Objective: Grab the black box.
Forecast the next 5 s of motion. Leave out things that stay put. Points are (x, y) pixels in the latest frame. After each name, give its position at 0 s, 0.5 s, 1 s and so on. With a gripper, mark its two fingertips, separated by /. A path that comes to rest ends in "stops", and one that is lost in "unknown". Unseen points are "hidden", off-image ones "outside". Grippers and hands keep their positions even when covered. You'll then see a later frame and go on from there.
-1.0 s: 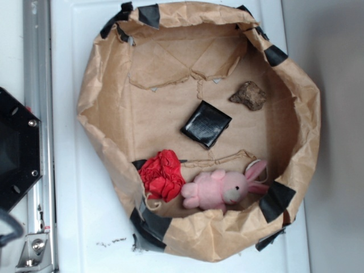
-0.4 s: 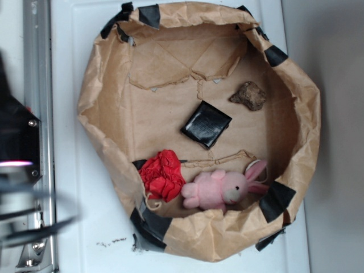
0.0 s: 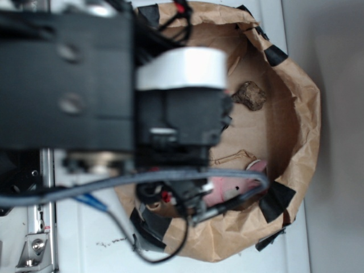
pink plush bunny: (222, 188) (222, 188) (222, 188) (222, 188) (222, 188) (222, 188) (222, 188) (222, 188) (222, 188) (222, 190) (221, 199)
black box: (206, 125) (206, 125) (206, 125) (206, 125) (206, 125) (206, 125) (206, 125) (206, 125) (206, 125) (208, 128) (210, 139)
robot's right gripper: (148, 129)/(172, 203) (170, 111)/(190, 168) (173, 105)/(187, 158) (174, 105)/(189, 157) (232, 110)/(250, 158) (222, 108)/(233, 160) (208, 104)/(219, 156) (197, 105)/(211, 154) (191, 99)/(206, 146) (205, 103)/(221, 148) (204, 127)/(218, 172)

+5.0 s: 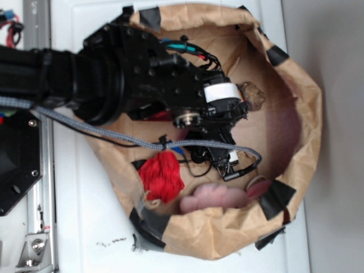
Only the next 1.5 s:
robot's right gripper: (204, 127)/(218, 172) (198, 137)/(207, 182) (200, 143)/(208, 176) (200, 140)/(208, 173)

